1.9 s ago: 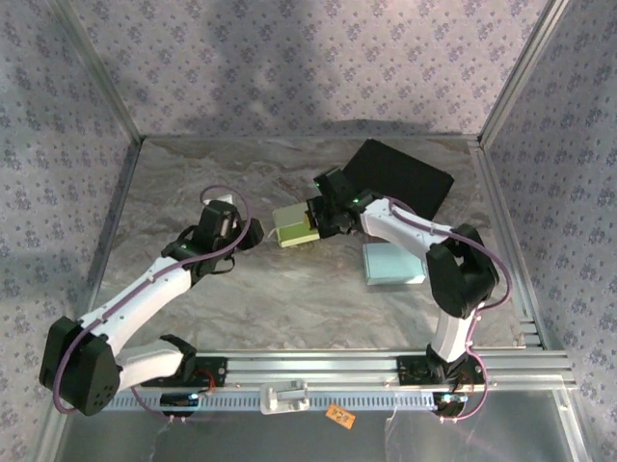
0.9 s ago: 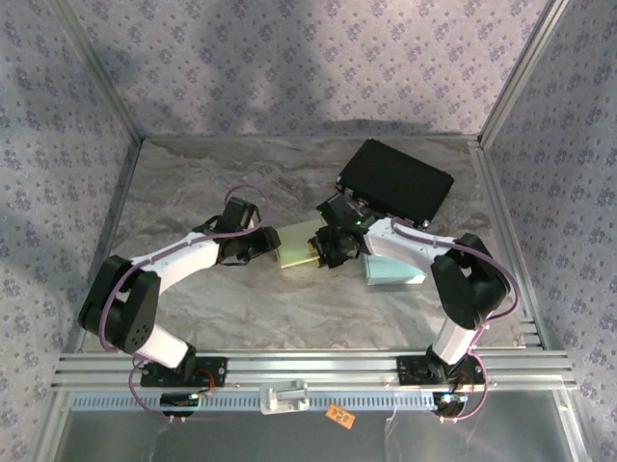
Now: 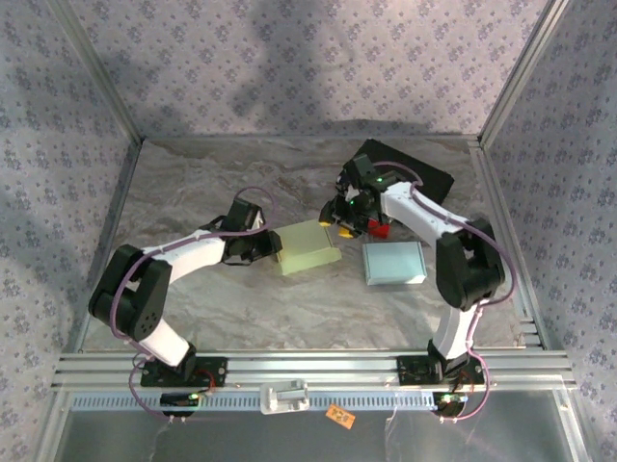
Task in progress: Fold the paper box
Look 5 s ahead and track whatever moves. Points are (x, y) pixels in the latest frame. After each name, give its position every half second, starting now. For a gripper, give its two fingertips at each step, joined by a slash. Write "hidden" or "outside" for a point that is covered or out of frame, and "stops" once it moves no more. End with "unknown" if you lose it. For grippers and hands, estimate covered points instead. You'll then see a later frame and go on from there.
light green paper box: (308, 246) (308, 245) (307, 244) (299, 245) (296, 245) (296, 239) (299, 231) (311, 247) (319, 259) stops
robot's left gripper: (269, 250)/(278, 247) (272, 249)/(279, 246) (272, 248)/(278, 246) (268, 250)/(270, 249) (264, 251)/(266, 250) (258, 245)/(266, 241) (249, 223)/(257, 217) (287, 251)/(296, 270) (289, 262)/(295, 282) (290, 263)/(295, 280) (293, 261)/(297, 275)
robot's right gripper: (323, 224)/(338, 232) (324, 241)/(335, 244) (324, 242)/(333, 244) (318, 234)/(338, 239) (305, 233)/(322, 240) (301, 228)/(312, 235) (310, 223)/(317, 233) (325, 240)/(332, 252) (326, 251)/(333, 263) (323, 253)/(331, 268) (325, 245)/(339, 268)

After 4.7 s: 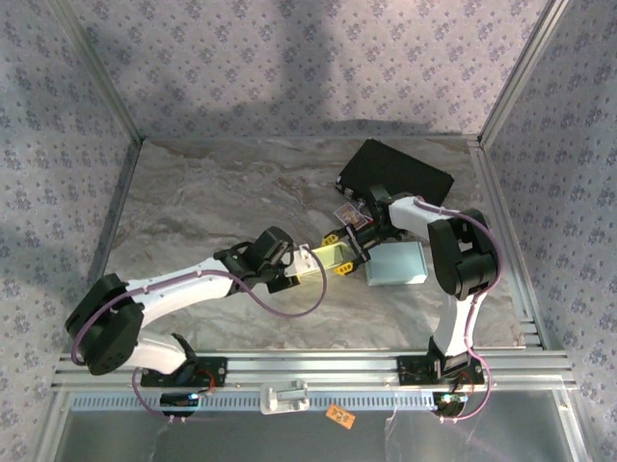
light green paper box: (323, 261) (320, 261) (315, 262) (307, 261) (306, 261) (306, 258) (305, 257) (305, 256) stops
robot's left gripper: (292, 261)/(296, 276) (293, 262)/(297, 276) (289, 261)/(294, 275) (284, 260)/(290, 274) (281, 260)/(287, 275) (280, 260)/(285, 274) (279, 260)/(284, 274) (279, 260)/(284, 274) (279, 259)/(285, 273) (278, 258)/(284, 271) (271, 244)/(282, 261)
robot's right gripper: (323, 251)/(334, 271) (329, 241)/(345, 265) (351, 235)/(371, 246) (328, 248)/(352, 245) (328, 247)/(349, 242) (333, 233)/(350, 227) (330, 237)/(341, 231) (330, 237)/(335, 234) stops

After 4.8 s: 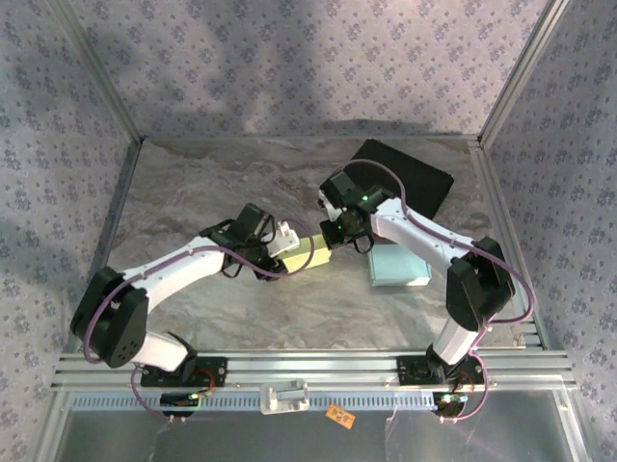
robot's left gripper: (275, 253)/(284, 269) (257, 242)/(272, 255) (254, 239)/(268, 246) (259, 240)/(269, 245) (262, 242)/(266, 245) (267, 239)/(267, 239) (270, 240)/(270, 240) (272, 240)/(272, 240) (271, 245)/(271, 245) stops
robot's right gripper: (332, 240)/(333, 240) (331, 237)/(331, 237) (329, 236)/(329, 236) (328, 236)/(329, 236) (328, 236)/(328, 236) (329, 236)/(329, 236) (329, 235)/(330, 235) (330, 235)/(330, 235) (329, 235)/(330, 235) (325, 236)/(333, 235) (331, 219)/(350, 233)

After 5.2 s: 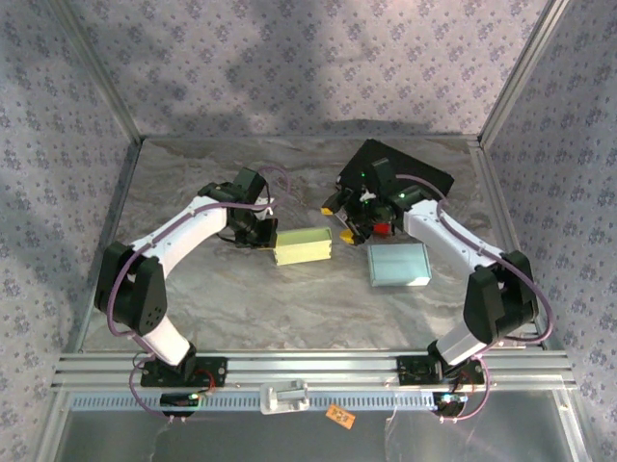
light green paper box: (303, 246) (303, 247) (302, 247) (302, 246) (303, 247) (304, 247) (307, 248) (312, 256) (313, 272) stops
robot's left gripper: (272, 247)/(272, 247) (272, 247)/(272, 247) (270, 247)/(275, 246) (265, 236)/(272, 232) (268, 244)/(275, 239) (272, 243)/(277, 240) (275, 243)/(279, 241) (281, 252)/(285, 251) (279, 281)/(283, 281) (259, 237)/(278, 232) (162, 240)/(199, 226)
robot's right gripper: (325, 213)/(340, 234) (325, 230)/(336, 249) (326, 234)/(335, 249) (327, 237)/(336, 250) (327, 237)/(336, 250) (329, 238)/(337, 250) (328, 215)/(340, 233) (334, 231)/(345, 248) (335, 250)/(348, 262) (360, 212)/(389, 229) (442, 250)/(480, 263)

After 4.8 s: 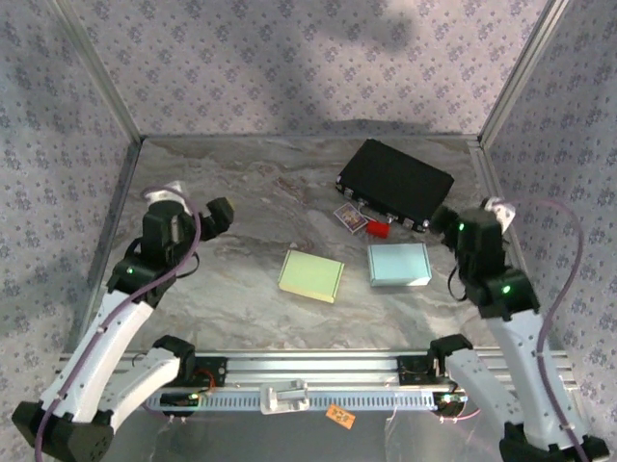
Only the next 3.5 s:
robot's left gripper: (192, 216)/(224, 203) (156, 260)/(193, 251) (170, 237)/(204, 232) (174, 228)/(207, 225) (169, 224)/(202, 219) stops
robot's right gripper: (446, 213)/(482, 234) (435, 256)/(471, 265) (425, 238)/(459, 246) (424, 223)/(459, 229) (429, 221)/(463, 228) (424, 222)/(458, 228) (419, 225)/(453, 230) (419, 214)/(453, 219)

